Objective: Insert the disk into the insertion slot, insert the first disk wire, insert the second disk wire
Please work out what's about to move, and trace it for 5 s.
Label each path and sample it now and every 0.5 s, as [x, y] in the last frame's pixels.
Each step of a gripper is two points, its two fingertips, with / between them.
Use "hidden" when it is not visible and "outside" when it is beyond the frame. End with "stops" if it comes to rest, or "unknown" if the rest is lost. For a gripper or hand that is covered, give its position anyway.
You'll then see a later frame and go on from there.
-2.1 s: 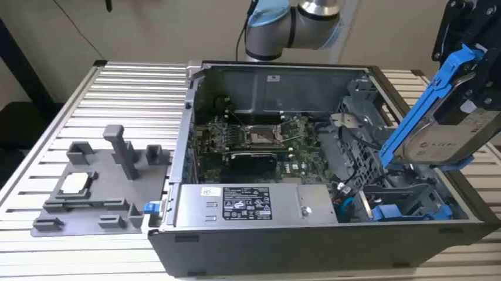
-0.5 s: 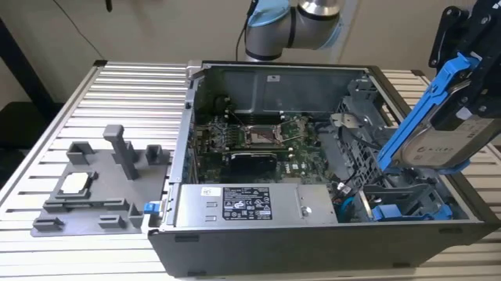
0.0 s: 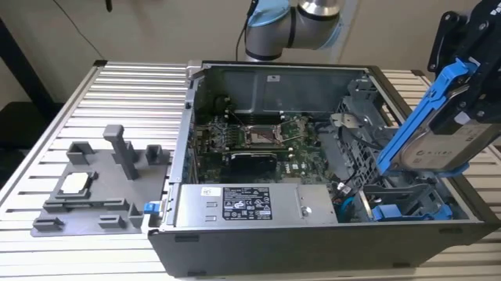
hard disk in blue caddy: [454, 123] [452, 127] [449, 131] [447, 135] [444, 139] [442, 144] [439, 147] [435, 151] [432, 155] [430, 158] [428, 161]
gripper: [425, 123]/[436, 137] [424, 127]/[435, 142] [422, 131]/[433, 146] [420, 135]/[430, 149] [418, 138]/[428, 153] [415, 142]/[426, 156] [413, 145]/[423, 159] [411, 149]/[421, 163] [409, 152]/[418, 166] [407, 155]/[417, 169] [406, 158]/[415, 172]

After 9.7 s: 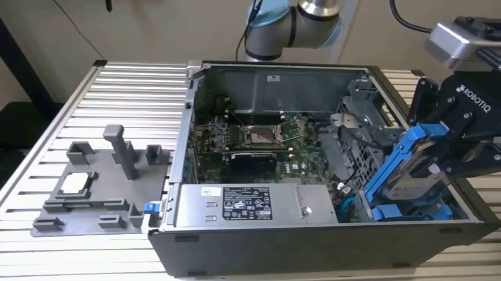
hard disk in blue caddy: [425, 169] [424, 170] [422, 172] [419, 175] [417, 178] [416, 179] stops
gripper: [405, 163]/[415, 177] [405, 164]/[414, 178] [402, 168]/[411, 181] [399, 171]/[408, 184] [397, 174]/[405, 187] [397, 174]/[405, 188] [396, 173]/[406, 189] [395, 170]/[408, 192] [395, 170]/[408, 192] [397, 174]/[405, 187] [396, 173]/[404, 187]

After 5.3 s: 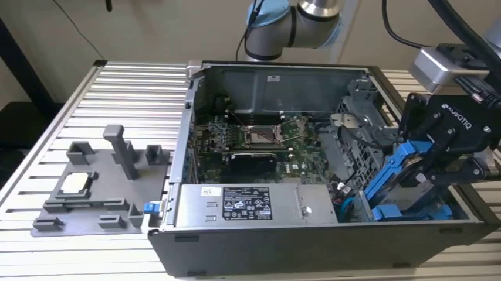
hard disk in blue caddy: [414, 181] [413, 182] [405, 193] [391, 211] stops
gripper: [396, 172]/[404, 186] [396, 171]/[404, 185] [396, 168]/[407, 186] [397, 166]/[408, 184] [399, 166]/[409, 184] [406, 166]/[417, 184] [411, 165]/[423, 183] [410, 162]/[422, 179] [411, 160]/[423, 177] [414, 159]/[426, 175] [416, 158]/[428, 174]

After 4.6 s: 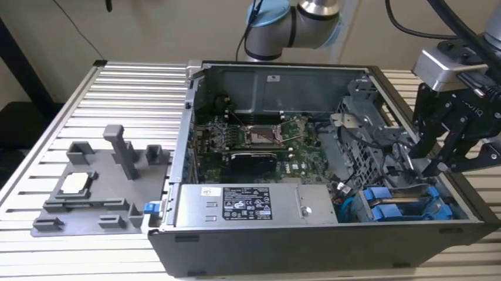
gripper: [414, 159]/[426, 175] [416, 158]/[429, 174] [419, 157]/[431, 173] [421, 156]/[433, 172] [422, 155]/[435, 170] [424, 154]/[437, 170] [427, 155]/[441, 171] stops

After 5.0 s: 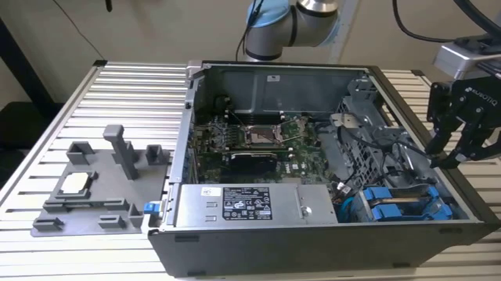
gripper: [429, 154]/[443, 168] [429, 154]/[444, 168] [429, 154]/[444, 168] [429, 154]/[444, 168] [431, 157]/[441, 166] [431, 157]/[441, 166] [433, 159]/[438, 164] [433, 159]/[438, 164] [432, 160]/[436, 165] [429, 162]/[434, 167] [427, 166]/[432, 170]

